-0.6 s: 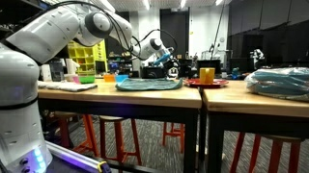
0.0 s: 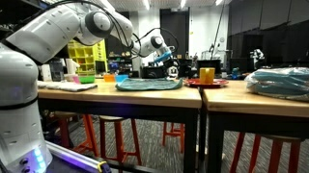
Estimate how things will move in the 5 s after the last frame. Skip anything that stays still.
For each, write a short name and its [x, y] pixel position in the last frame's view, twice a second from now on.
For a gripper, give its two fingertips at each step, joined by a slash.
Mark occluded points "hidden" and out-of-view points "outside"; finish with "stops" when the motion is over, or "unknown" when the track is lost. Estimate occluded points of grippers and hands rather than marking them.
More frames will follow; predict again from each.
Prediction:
gripper: [178, 71]/[169, 76] [175, 73]/[165, 76] [175, 75]/[164, 78] [174, 76]/[164, 80] [177, 74]/[167, 79] [180, 74]/[170, 80] [181, 72]/[172, 78] [181, 71]/[173, 78] [181, 73]/[171, 78] [178, 70]/[168, 74] [177, 67]/[165, 70]

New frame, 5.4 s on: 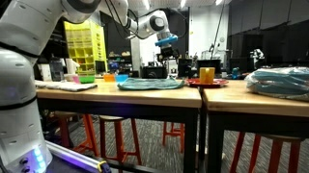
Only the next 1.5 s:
gripper: [176, 64]/[164, 67] [172, 63]/[158, 66] [161, 67]/[147, 69] [144, 70]/[129, 72]

